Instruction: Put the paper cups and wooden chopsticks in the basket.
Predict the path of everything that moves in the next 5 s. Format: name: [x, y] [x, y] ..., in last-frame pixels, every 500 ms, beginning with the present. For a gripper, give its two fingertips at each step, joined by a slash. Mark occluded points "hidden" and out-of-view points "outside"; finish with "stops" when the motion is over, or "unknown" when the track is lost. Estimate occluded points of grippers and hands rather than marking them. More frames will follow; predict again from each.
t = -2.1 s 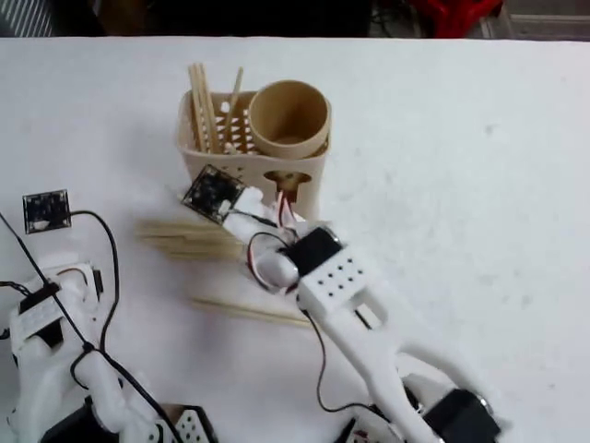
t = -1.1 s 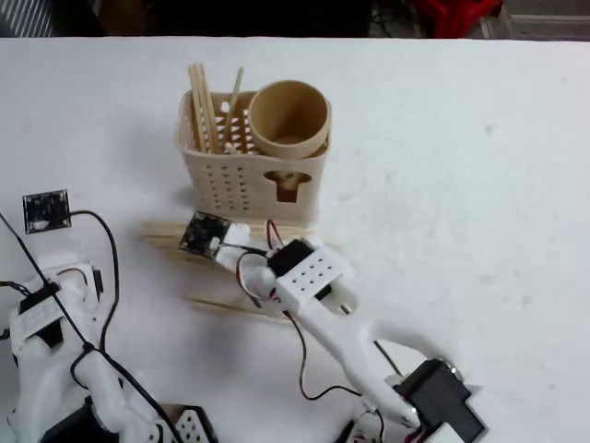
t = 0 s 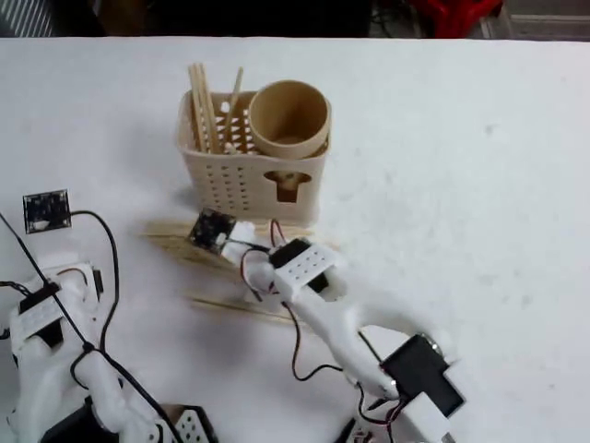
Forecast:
wooden chopstick: [238, 258] [242, 258] [247, 257] [242, 215] [207, 120] [183, 62] [177, 61] [182, 79] [195, 108] [203, 126] [203, 126]
right gripper: [237, 262]/[241, 254] [241, 261]/[244, 254] [245, 260]/[248, 254] [238, 215]/[242, 210] [196, 112]/[203, 108] [168, 48]/[176, 44] [159, 41]/[168, 37] [175, 107]/[184, 100] [210, 222]/[215, 210] [228, 287]/[230, 271] [226, 266]/[231, 252]

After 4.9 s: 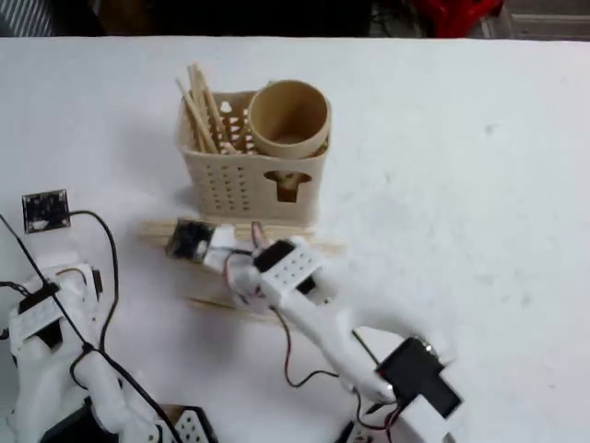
wooden chopstick: [267, 314] [267, 314] [267, 314] [267, 314] [267, 314] [267, 314] hidden hidden [267, 314] [265, 310] [226, 215]
right gripper: [225, 269]/[230, 254] [229, 257]/[235, 243] [230, 255]/[233, 248] [234, 209]/[238, 204] [237, 163]/[242, 160] [232, 175]/[237, 171] [230, 265]/[233, 254] [232, 317]/[233, 302] [229, 305]/[231, 291] [226, 298]/[227, 292] [197, 204]/[202, 198]

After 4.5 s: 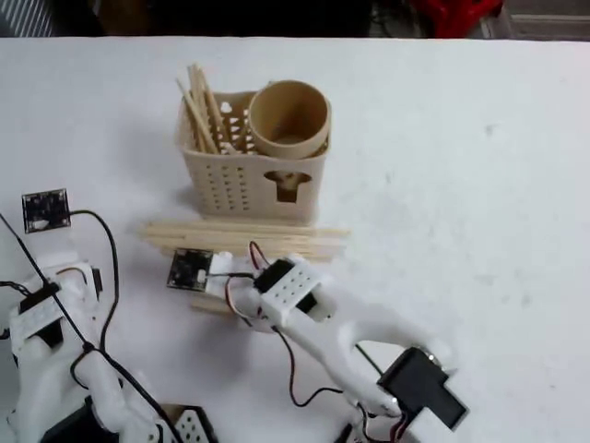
beige plastic basket: [254, 157] [254, 157] [254, 157] [254, 157] [254, 157] [253, 171] [246, 212] [244, 203] [245, 173] [246, 143] [246, 138]
stack of brown paper cups: [289, 120] [289, 120] [289, 120] [289, 120] [289, 120] [289, 144] [288, 218] [285, 221] hidden hidden [277, 100]
wooden chopstick: [203, 126] hidden hidden hidden hidden [203, 126] hidden hidden hidden [187, 113] [187, 113]
wooden chopstick: [265, 310] [226, 215] [187, 120] [168, 70] [179, 89] [188, 103] hidden hidden hidden [188, 102] [188, 102]
right gripper: [226, 298]/[227, 292] [197, 204]/[202, 198] [169, 109]/[176, 104] [161, 63]/[171, 57] [182, 88]/[196, 80] [206, 139]/[221, 127] [227, 233]/[236, 216] [232, 226]/[240, 209] [238, 176]/[249, 161] [244, 126]/[257, 113] [239, 152]/[250, 139]

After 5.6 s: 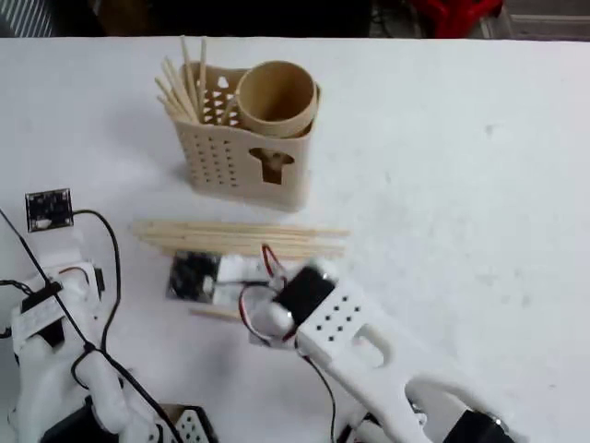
wooden chopstick: [274, 325] hidden hidden hidden hidden [175, 37] [185, 48] [197, 83] stops
right gripper: [235, 300]/[238, 283] [247, 324]/[250, 308] [244, 322]/[245, 312] [226, 267]/[228, 261] [186, 134]/[193, 129] [159, 16]/[169, 13] [174, 31]/[186, 27] [202, 93]/[219, 84] [213, 159]/[226, 147] [225, 224]/[234, 210] [236, 275]/[241, 260]

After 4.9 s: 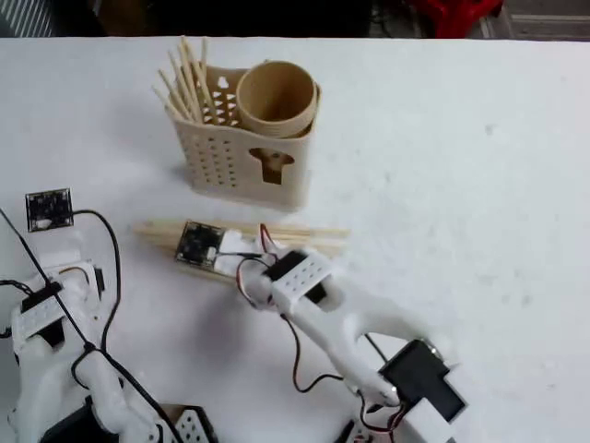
right gripper: [235, 277]/[240, 261] [241, 267]/[246, 255] [238, 269]/[243, 254] [238, 265]/[242, 256] [238, 272]/[243, 258] [241, 270]/[248, 255] [245, 268]/[252, 252] [241, 266]/[248, 250] [233, 258]/[237, 251] [242, 260]/[246, 250] [234, 266]/[241, 250]

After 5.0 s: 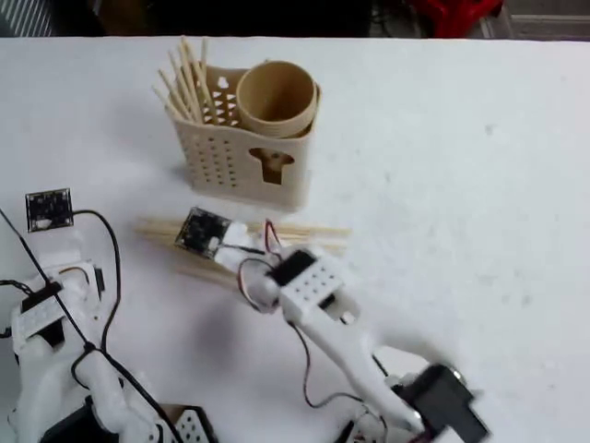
wooden chopstick: [236, 229] [234, 232] [233, 241] [233, 249] [236, 249] [239, 249] [242, 247] [245, 244] [248, 241] [204, 143] [158, 43]
pile of wooden chopsticks: [242, 254] [242, 254] [241, 262] [239, 270] [240, 273] [242, 277] stops
right gripper: [234, 266]/[241, 250] [230, 248]/[238, 234] [227, 253]/[232, 242] [226, 260]/[229, 253] [231, 257]/[234, 250] [237, 253]/[240, 246] [241, 248]/[244, 242] [244, 244]/[248, 237] [246, 239]/[251, 233] [199, 140]/[206, 135] [149, 39]/[160, 35]

